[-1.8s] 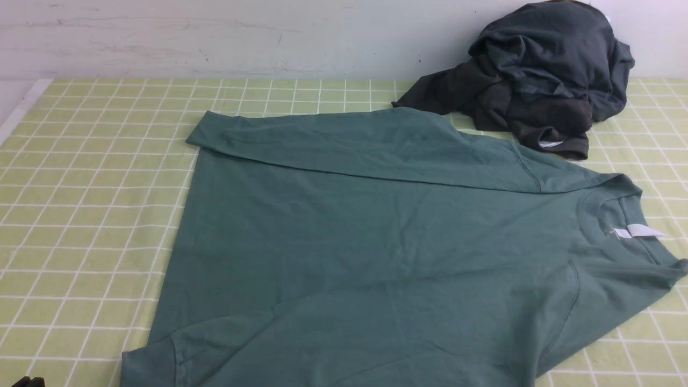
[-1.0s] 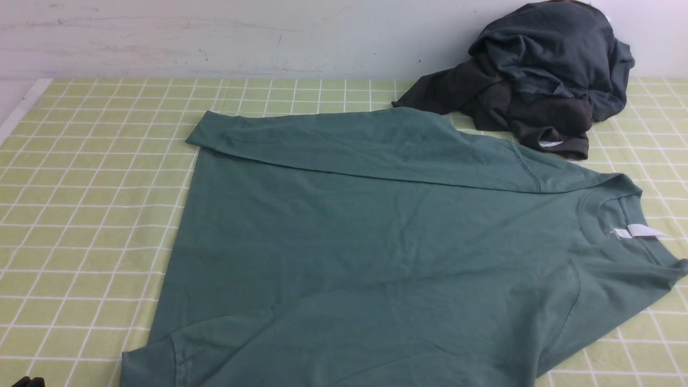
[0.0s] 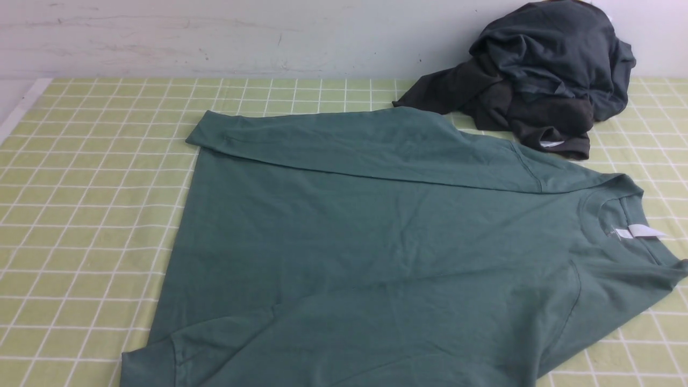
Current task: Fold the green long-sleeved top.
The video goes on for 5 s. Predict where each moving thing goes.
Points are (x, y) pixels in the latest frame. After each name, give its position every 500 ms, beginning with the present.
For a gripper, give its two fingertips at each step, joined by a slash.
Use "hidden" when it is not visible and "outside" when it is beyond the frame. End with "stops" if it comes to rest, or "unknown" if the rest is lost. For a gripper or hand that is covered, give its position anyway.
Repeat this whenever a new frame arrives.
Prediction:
robot's left gripper: outside (48, 233)/(50, 232) (112, 375)/(130, 375) (137, 355)/(140, 355) (195, 146)/(196, 147) (218, 126)/(219, 127) (189, 159)/(190, 159) (187, 164)/(191, 165) (176, 136)/(204, 138) (200, 138)/(218, 135) (207, 112)/(207, 112)
robot's right gripper: outside outside (576, 327)/(576, 327) (553, 329)/(553, 329) (553, 331)/(553, 331) (554, 331)/(554, 331) (554, 331)/(554, 331) (554, 326)/(555, 326) (551, 323)/(552, 322) (549, 307)/(550, 307) (549, 304)/(550, 304)

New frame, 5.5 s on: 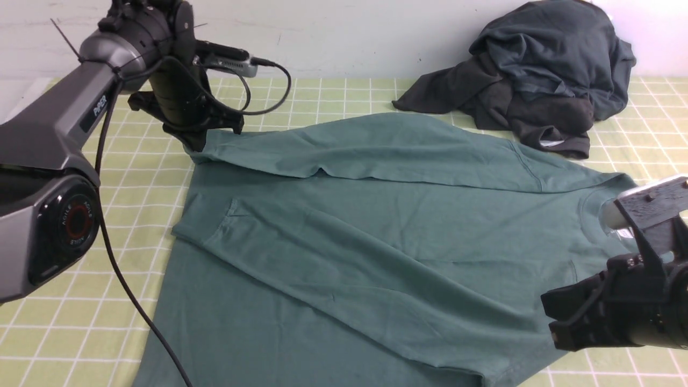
green long-sleeved top: (388, 256) (388, 258) (388, 260) (388, 260) (389, 260) (391, 258) (394, 256) (394, 256) (401, 232) (395, 203) (398, 192)
robot's left gripper: (204, 145)/(204, 145) (206, 121)/(206, 121) (176, 242)/(180, 244) outside outside (155, 354)/(156, 356) (158, 355)/(159, 357) (159, 355)/(160, 356) (167, 291)/(169, 292) (205, 128)/(206, 129) (226, 120)/(228, 120)
robot's right gripper: (549, 304)/(550, 303) (549, 307)/(550, 307) (550, 302)/(551, 302) (550, 314)/(551, 314) (548, 316)/(549, 315) (544, 280)/(546, 277) (584, 343)/(583, 322) (576, 350)/(575, 331) (558, 308)/(559, 307) (522, 175)/(523, 174) (512, 134)/(515, 131)

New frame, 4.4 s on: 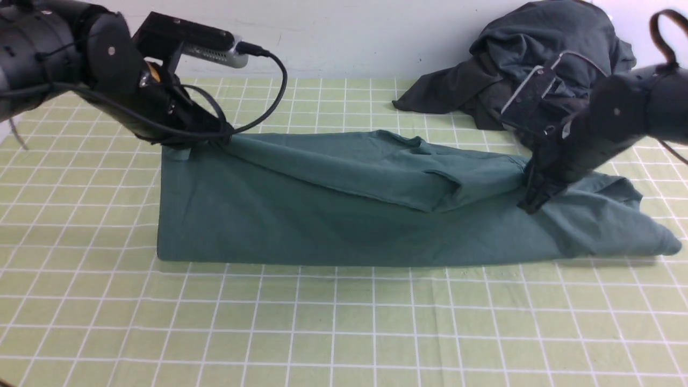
green long-sleeved top: (394, 204) (397, 193) (400, 182) (401, 177) (401, 176) (401, 176) (401, 176) (401, 176) (470, 184) (460, 178) (421, 187)
robot's left gripper: (198, 137)/(200, 137) (228, 121)/(229, 121) (211, 99)/(228, 99) (258, 146)/(274, 150) (233, 165)/(242, 169) (198, 101)/(211, 106) (35, 191)/(47, 197) outside outside (4, 251)/(4, 251) (20, 261)/(20, 261)
robot's right gripper: (530, 188)/(530, 188) (509, 135)/(511, 134) (498, 131)/(516, 128) (400, 143)/(400, 143) (475, 26)/(478, 25) (632, 213)/(636, 213) (630, 172)/(655, 173) (605, 192)/(626, 197) outside (543, 54)/(544, 54) (338, 134)/(341, 133)

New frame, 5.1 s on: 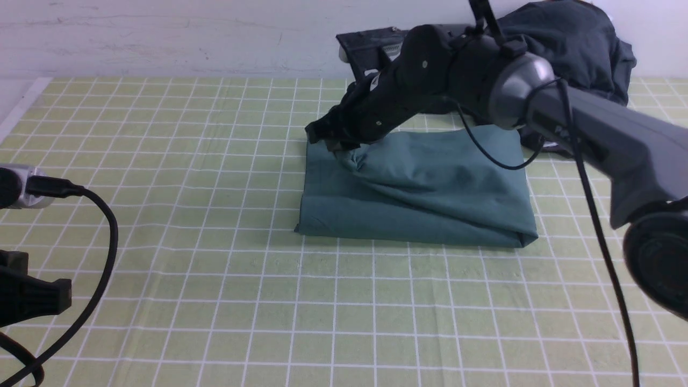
robot's left gripper: (20, 262)/(20, 262) (23, 268)/(23, 268) outside (28, 297)/(28, 297) (23, 296)/(23, 296) (23, 297)/(24, 297) (24, 297)/(24, 297) (23, 297)/(23, 297) (23, 297)/(23, 297) (29, 302)/(29, 302) (39, 360)/(39, 360)
robot's right gripper: (328, 142)/(335, 140) (319, 165)/(335, 161) (300, 174)/(306, 171) (464, 0)/outside (628, 222)/(628, 222) outside outside outside outside outside outside

